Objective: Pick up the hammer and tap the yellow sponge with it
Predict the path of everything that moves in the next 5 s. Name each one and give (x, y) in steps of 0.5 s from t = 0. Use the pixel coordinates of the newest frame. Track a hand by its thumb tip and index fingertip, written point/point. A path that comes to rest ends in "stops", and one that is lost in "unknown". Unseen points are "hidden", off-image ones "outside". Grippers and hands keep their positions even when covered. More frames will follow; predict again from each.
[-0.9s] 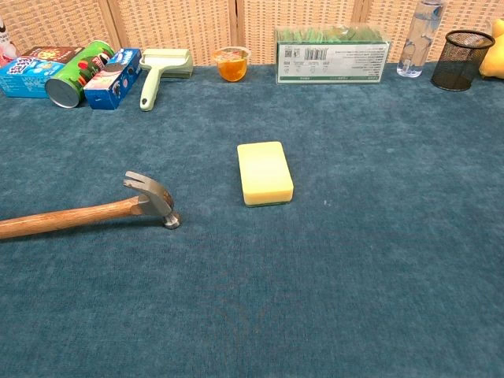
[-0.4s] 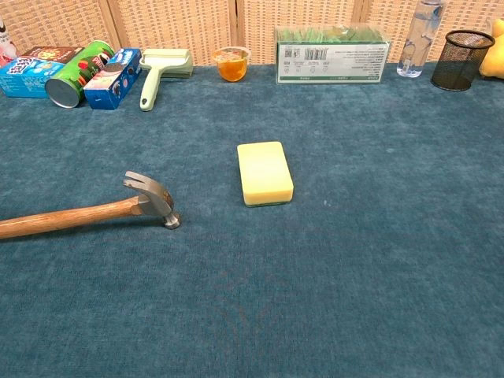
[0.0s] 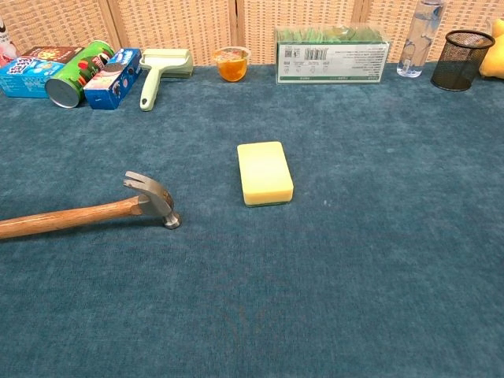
claw hammer with wooden handle: (93, 213) (93, 213) (93, 212) (91, 207) (89, 139) (130, 97) (174, 94) (184, 94) (176, 122) (179, 113) (162, 87)
five-fingered robot hand: outside (87, 218)/(113, 180) (108, 217)/(133, 193) (114, 210)/(135, 192) (111, 143)/(131, 131) (153, 104)/(175, 100) (203, 106)/(223, 101) (221, 104)/(240, 101) (219, 129)/(236, 131) (219, 120)/(229, 130) (205, 93)/(210, 109)

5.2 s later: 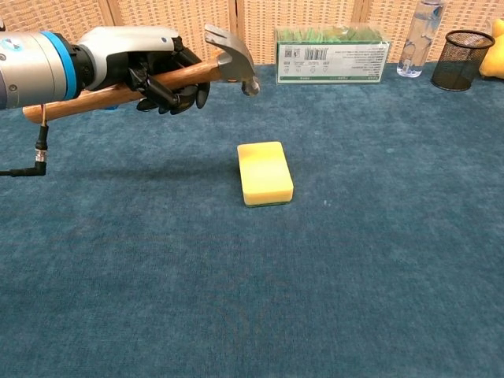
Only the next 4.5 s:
claw hammer with wooden handle: (150, 85) (149, 104) (163, 132) (177, 137) (154, 113) (99, 125) (81, 163) (84, 189) (85, 195) (85, 195)
five-fingered robot hand: (194, 91)/(200, 106) (194, 112)/(198, 127) (209, 143)/(213, 156) (227, 148)/(230, 160) (207, 121)/(209, 135) (135, 135)/(137, 149) (112, 174)/(126, 156) (113, 169)/(133, 107) outside outside

